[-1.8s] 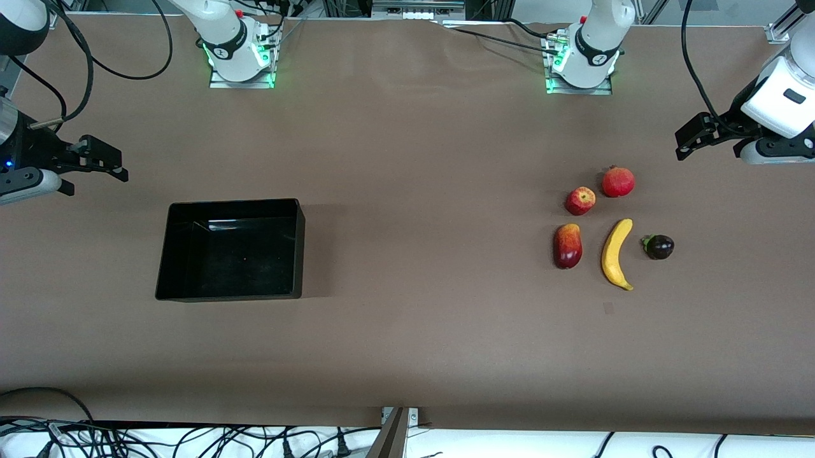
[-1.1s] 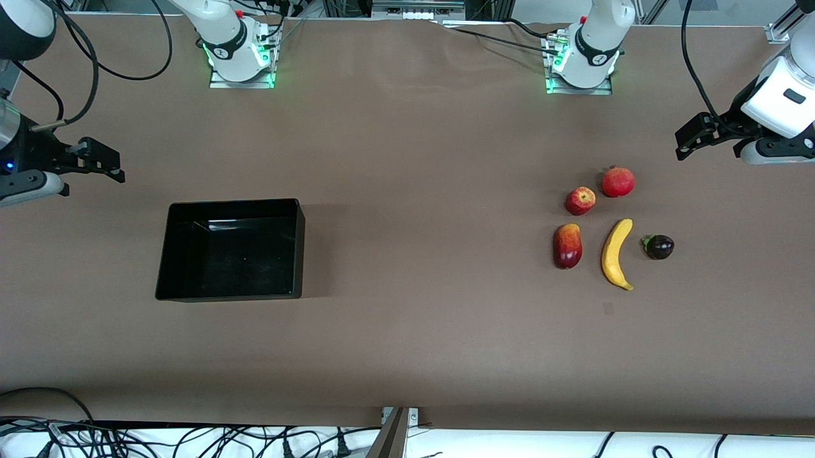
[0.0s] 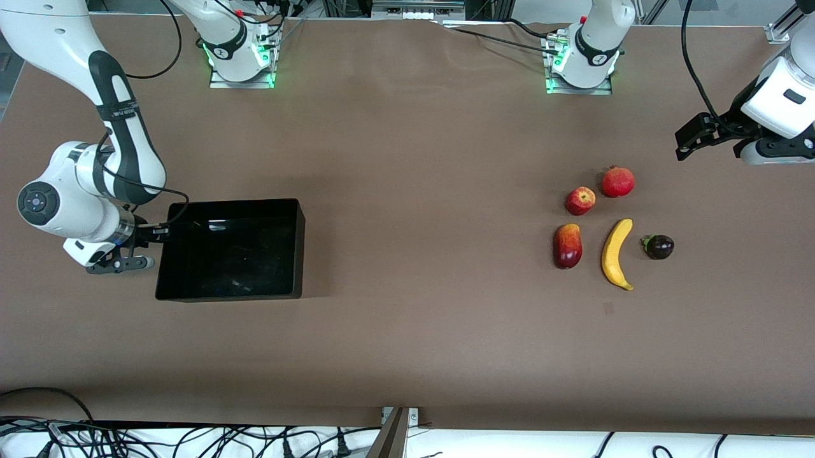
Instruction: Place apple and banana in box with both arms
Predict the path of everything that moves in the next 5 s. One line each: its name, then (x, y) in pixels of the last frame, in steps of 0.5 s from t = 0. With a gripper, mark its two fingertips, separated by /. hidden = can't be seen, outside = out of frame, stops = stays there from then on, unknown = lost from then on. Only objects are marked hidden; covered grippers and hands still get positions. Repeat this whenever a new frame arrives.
black box: (230, 249) (228, 249) (237, 252) (337, 244) (415, 245) (479, 245) (490, 243) stops
robot's left gripper: (679, 156)/(732, 154) (679, 156)/(732, 154) (679, 156)/(732, 154) (679, 156)/(732, 154) (680, 156)/(732, 154) (680, 156)/(732, 154) (680, 156)/(732, 154) (680, 156)/(732, 154) (678, 154)/(730, 151) (643, 166)/(690, 164) (608, 199)/(649, 199)
robot's right gripper: (146, 244)/(178, 240) (169, 237)/(180, 236) (178, 242)/(179, 242) (272, 233)/(273, 233) (381, 210)/(383, 210) (417, 224)/(418, 224) (427, 221)/(428, 221) (414, 217)/(436, 216) (302, 230)/(345, 226) (182, 201)/(230, 196) (122, 182)/(169, 178)

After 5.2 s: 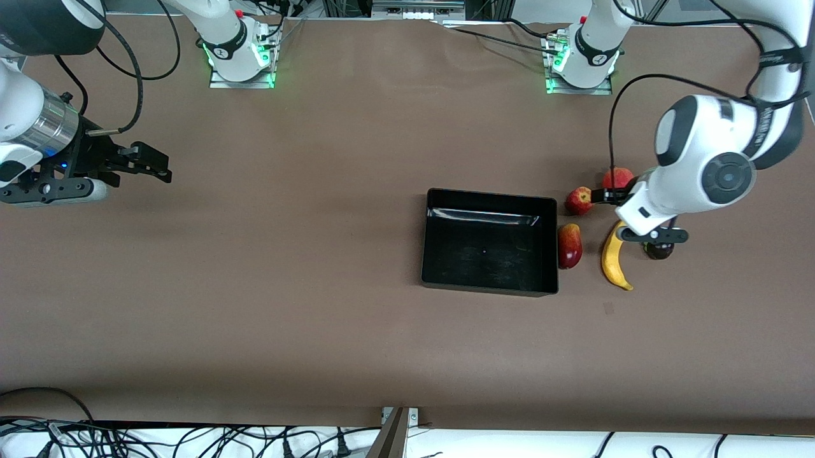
red apple: (581, 200) (581, 200) (581, 200) (581, 200) (581, 200) (596, 200) (553, 213) (539, 215) (525, 218) (513, 220) (513, 221)
robot's left gripper: (598, 199)/(636, 200) (575, 199)/(610, 201) (568, 197)/(601, 200) (566, 197)/(596, 200) (571, 199)/(595, 201) (589, 195)/(617, 198) (534, 208)/(561, 209) (506, 222)/(531, 221) (504, 222)/(528, 221) (498, 223)/(531, 220) (552, 232)/(591, 230)
robot's right gripper: (120, 182)/(168, 178) (110, 185)/(159, 182) (104, 187)/(154, 184) stops

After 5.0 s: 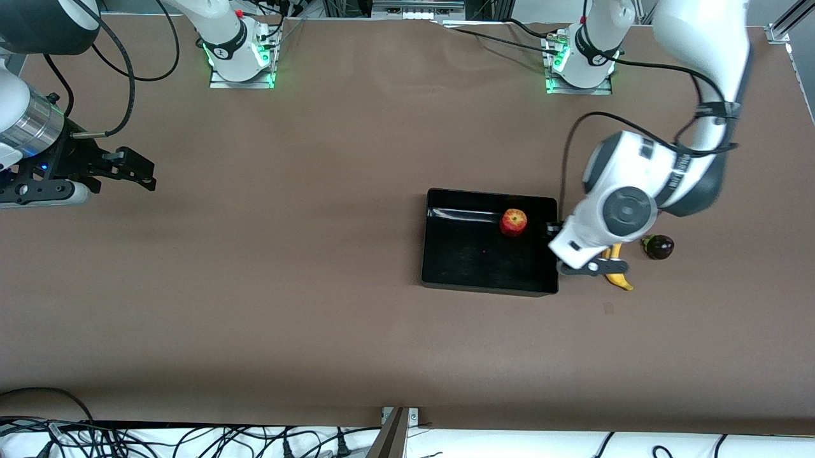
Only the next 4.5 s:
yellow banana: (615, 254) (615, 254) (615, 254) (611, 253) (571, 243) (531, 233) (497, 229) (482, 240) (472, 246) (471, 247)
robot's left gripper: (555, 233)/(594, 231) (605, 249)/(641, 254) (595, 248)/(626, 256) (600, 250)/(612, 253) (618, 248)/(631, 251) (569, 237)/(583, 239) (478, 237)/(491, 237) (466, 241)/(478, 241) (480, 245)/(514, 244) (582, 222)/(626, 219)

